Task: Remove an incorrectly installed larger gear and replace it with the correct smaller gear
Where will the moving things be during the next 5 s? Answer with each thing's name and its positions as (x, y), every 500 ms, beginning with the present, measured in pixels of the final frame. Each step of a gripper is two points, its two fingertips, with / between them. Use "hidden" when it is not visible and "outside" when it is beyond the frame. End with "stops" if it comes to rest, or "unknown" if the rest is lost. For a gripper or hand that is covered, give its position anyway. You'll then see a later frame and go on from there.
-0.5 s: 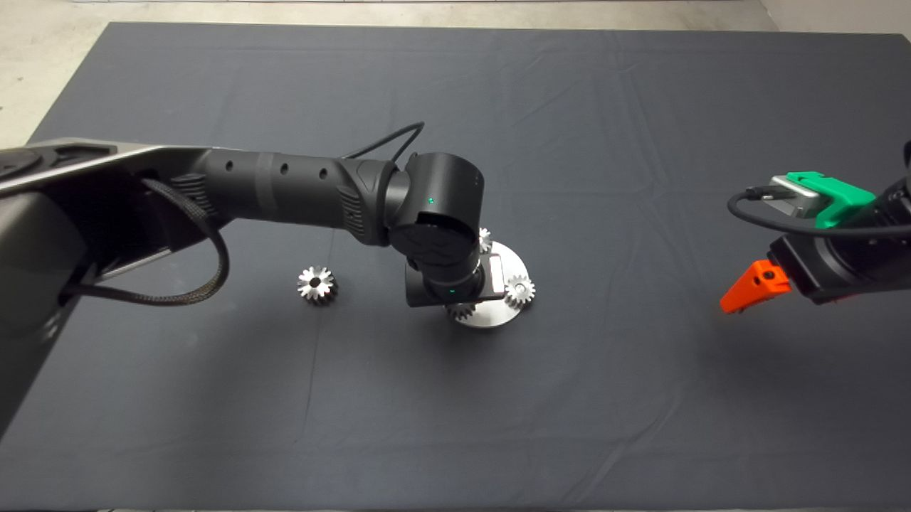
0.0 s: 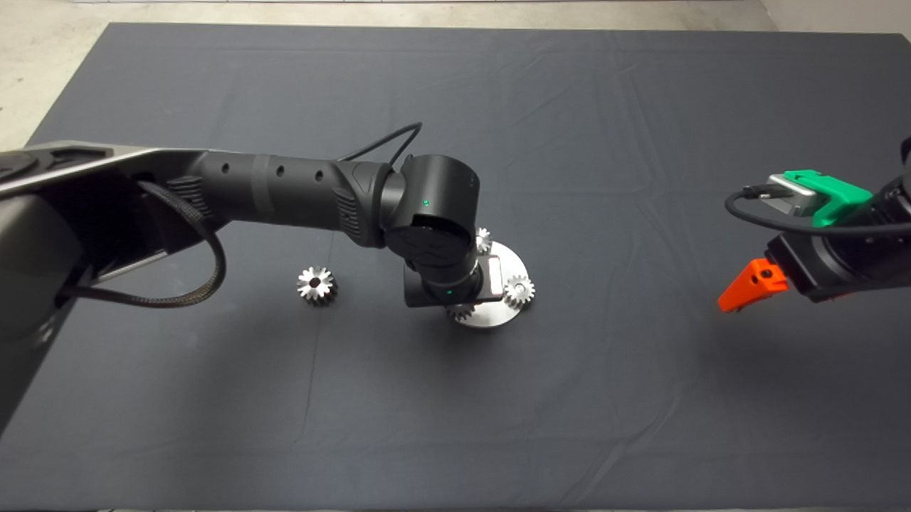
small silver gear: (460, 304) (460, 299) (460, 293) (463, 287) (464, 283) (459, 279) (450, 278) (456, 281) (471, 287) (442, 282) (446, 285)
left gripper: (446, 303)/(474, 303) (446, 297)/(475, 297) (446, 291)/(475, 291) (448, 284)/(478, 284) (449, 280)/(479, 280) (443, 276)/(475, 276) (434, 276)/(465, 276) (441, 278)/(472, 278) (455, 284)/(487, 284) (426, 279)/(459, 279) (430, 282)/(463, 282)
right gripper: (719, 304)/(725, 311) (715, 303)/(721, 310) (711, 302)/(717, 309) (709, 302)/(714, 309) (706, 302)/(712, 309) (706, 302)/(712, 309) (705, 304)/(710, 311) (703, 301)/(709, 308) (702, 290)/(709, 297) (692, 289)/(698, 296) (687, 290)/(694, 297)

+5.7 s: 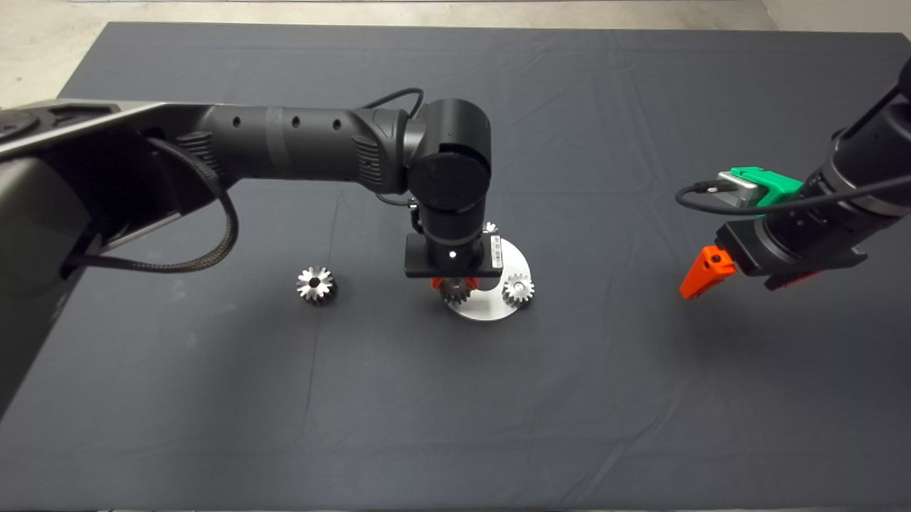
left gripper: (438, 287)/(473, 287) (437, 284)/(471, 284) (436, 281)/(470, 281) (436, 281)/(470, 281) (436, 284)/(470, 284) (434, 288)/(469, 288) (435, 289)/(469, 289) (435, 292)/(470, 292) (430, 306)/(474, 307) (431, 278)/(485, 281) (430, 276)/(501, 282)
right gripper: (680, 293)/(688, 299) (680, 293)/(687, 299) (679, 293)/(686, 299) (678, 292)/(685, 298) (678, 289)/(683, 296) (676, 289)/(682, 295) (675, 287)/(680, 293) (672, 286)/(678, 292) (670, 285)/(675, 291) (667, 285)/(673, 291) (670, 313)/(676, 320)

